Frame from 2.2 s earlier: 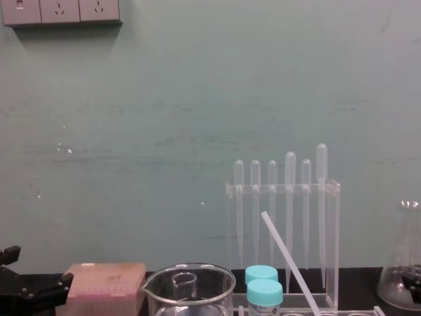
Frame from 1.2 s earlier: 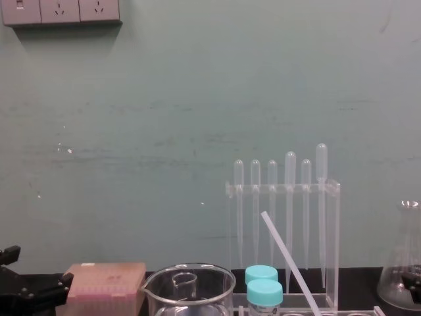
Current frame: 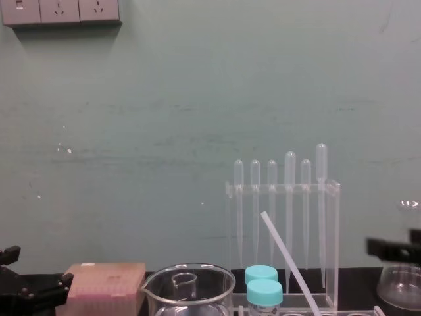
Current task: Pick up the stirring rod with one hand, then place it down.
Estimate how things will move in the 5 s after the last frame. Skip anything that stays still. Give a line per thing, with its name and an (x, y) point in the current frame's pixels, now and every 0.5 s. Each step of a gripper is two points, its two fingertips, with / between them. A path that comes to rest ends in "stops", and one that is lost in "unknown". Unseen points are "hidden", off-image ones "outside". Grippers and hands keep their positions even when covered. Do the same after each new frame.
white stirring rod: (307, 295) (307, 295) (307, 295) (307, 295) (307, 295) (307, 295) (311, 273) (323, 231) (360, 156) (387, 117) (393, 116)
right gripper: (369, 246)/(412, 236) (293, 242)/(330, 226) (274, 248)/(308, 232) (254, 255)/(287, 239) (256, 253)/(278, 242) (265, 250)/(273, 245) (278, 223)/(282, 221) (300, 178)/(305, 175) (343, 103)/(348, 101) (371, 64)/(376, 63) (377, 64)/(383, 62)

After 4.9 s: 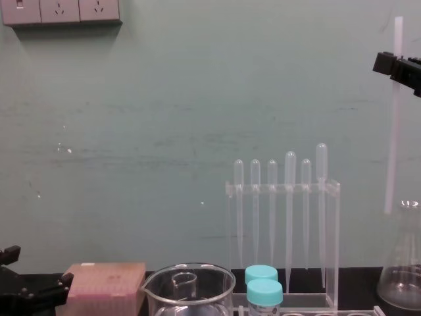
white stirring rod: (393, 115) (393, 120) (393, 122) (391, 125) (389, 129) (388, 132) (388, 134) (385, 137) (381, 141) (364, 161) (336, 207)
right gripper: (378, 63)/(383, 61) (377, 67)/(382, 66) (376, 70)/(381, 68) (374, 73)/(379, 72) (372, 76)/(377, 75) (371, 79)/(376, 78) (370, 82)/(375, 80) (367, 85)/(372, 83) (362, 89)/(367, 87) (345, 107)/(350, 105) (314, 151)/(319, 149)

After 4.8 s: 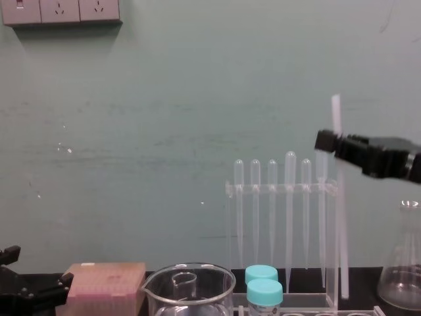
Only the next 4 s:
white stirring rod: (341, 196) (328, 228) (324, 246) (320, 264) (320, 278) (317, 288) (309, 295) stops
right gripper: (318, 140)/(324, 138) (304, 174)/(309, 171) (300, 192)/(305, 189) (297, 210)/(301, 207) (296, 224)/(300, 220) (292, 232)/(301, 226) (285, 234)/(303, 222) (340, 238)/(362, 226) (395, 242)/(420, 231)

